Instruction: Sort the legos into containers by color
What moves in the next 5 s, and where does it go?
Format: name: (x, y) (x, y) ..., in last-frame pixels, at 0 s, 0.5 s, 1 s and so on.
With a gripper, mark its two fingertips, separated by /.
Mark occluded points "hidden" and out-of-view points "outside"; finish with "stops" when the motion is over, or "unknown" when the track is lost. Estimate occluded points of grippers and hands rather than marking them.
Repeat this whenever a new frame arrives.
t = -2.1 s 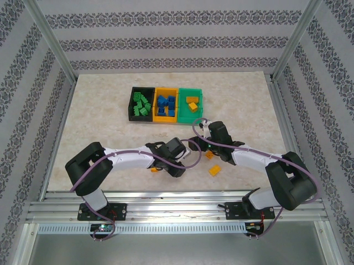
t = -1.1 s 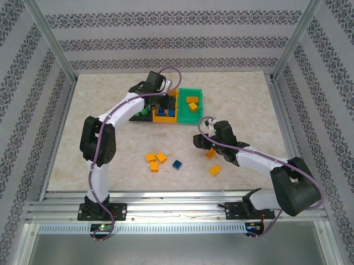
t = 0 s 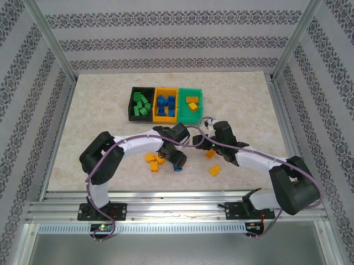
small blue lego brick: (178, 167) hidden hidden hidden hidden hidden (165, 108) stops
long orange lego brick: (211, 153) (211, 153) (211, 153) (211, 153) (211, 153) (211, 153) (211, 153) hidden (211, 153) (201, 150) (200, 146)
robot's left gripper: (171, 157)/(180, 163) (170, 163)/(181, 170) (169, 166)/(179, 172) (171, 164)/(177, 168) (165, 107)/(171, 109) (160, 95)/(170, 98) (153, 111)/(164, 115) (147, 133)/(158, 136) (147, 136)/(157, 139) (145, 141)/(156, 143) (143, 146)/(154, 147)
robot's right gripper: (194, 139)/(204, 137) (194, 139)/(203, 138) (193, 139)/(203, 138) (193, 139)/(203, 138) (193, 140)/(202, 138) (193, 139)/(202, 138) (198, 142)/(208, 141) (206, 152)/(219, 154) (204, 153)/(217, 155) (198, 148)/(203, 149) (191, 121)/(196, 122)

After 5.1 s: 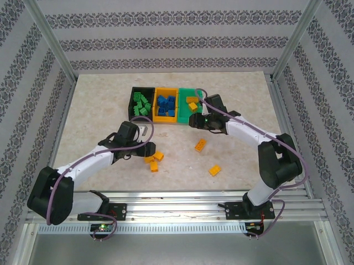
long orange lego brick: (200, 145) hidden (199, 145) (193, 128) (188, 111) stops
small orange lego brick: (149, 158) (149, 158) (149, 158) hidden hidden (148, 158) hidden hidden hidden (185, 113) (185, 113)
robot's left gripper: (143, 147)/(154, 149) (143, 150)/(154, 152) (144, 149)/(155, 150) (143, 152)/(154, 153) (144, 159)/(155, 160) (144, 156)/(153, 157) (147, 144)/(154, 145) (171, 110)/(177, 111) (182, 98)/(191, 100) (174, 107)/(185, 112) (157, 129)/(168, 133)
robot's right gripper: (191, 122)/(197, 123) (196, 148)/(207, 149) (193, 146)/(203, 147) (194, 132)/(198, 132) (189, 104)/(199, 104) (196, 120)/(207, 119) (205, 149)/(216, 149) (209, 161)/(221, 162) (206, 170)/(220, 172) (206, 171)/(220, 173) (206, 169)/(215, 169)

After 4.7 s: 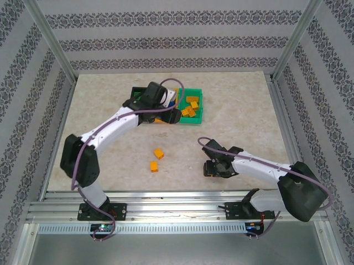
small orange lego brick: (159, 153) (159, 153) (159, 153) hidden hidden hidden hidden hidden (192, 111) stops
small orange lego brick: (212, 172) hidden hidden hidden hidden (186, 107) hidden hidden (185, 105) stops
robot's left gripper: (167, 112)/(178, 116) (150, 142)/(162, 145) (148, 155)/(160, 159) (153, 150)/(165, 153) (152, 152)/(164, 157) (156, 151)/(163, 154) (174, 117)/(182, 120) (184, 100)/(195, 105) (170, 109)/(184, 115) (146, 125)/(160, 127) (137, 140)/(151, 140)
robot's right gripper: (208, 172)/(218, 172) (201, 152)/(210, 152) (187, 108)/(198, 109) (186, 107)/(198, 106) (190, 114)/(202, 113) (194, 122)/(206, 121) (203, 141)/(215, 140) (201, 153)/(213, 152) (189, 161)/(201, 159) (172, 168)/(183, 163) (157, 169)/(168, 163)

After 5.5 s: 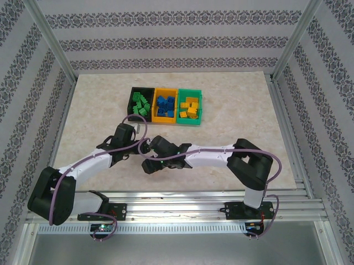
small orange lego brick: hidden hidden hidden (163, 157) (172, 145) hidden hidden (191, 131) hidden hidden hidden
robot's right gripper: (145, 167)/(156, 161) (147, 170)/(157, 164) (150, 170)/(158, 164) (162, 163)/(168, 160) (171, 152)/(177, 150) (182, 133)/(189, 131) (185, 101)/(192, 101) (180, 118)/(190, 117) (186, 130)/(196, 128) (188, 127)/(191, 126) (182, 89)/(191, 89)

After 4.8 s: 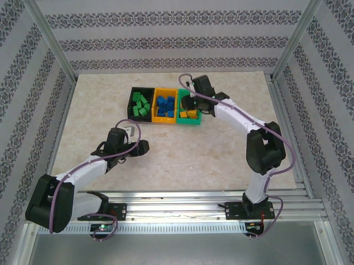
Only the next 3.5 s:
robot's left gripper: (135, 146)/(147, 145) (134, 146)/(146, 144) (120, 138)/(133, 135) (95, 135)/(111, 127) (83, 138)/(100, 129) (94, 132)/(112, 128) (98, 127)/(116, 126) (98, 127)/(116, 125)
robot's right gripper: (185, 103)/(189, 102) (183, 100)/(192, 100) (204, 110)/(216, 108) (240, 118)/(259, 123) (241, 122)/(260, 126) (231, 122)/(250, 124) (230, 119)/(249, 120) (228, 119)/(246, 119)

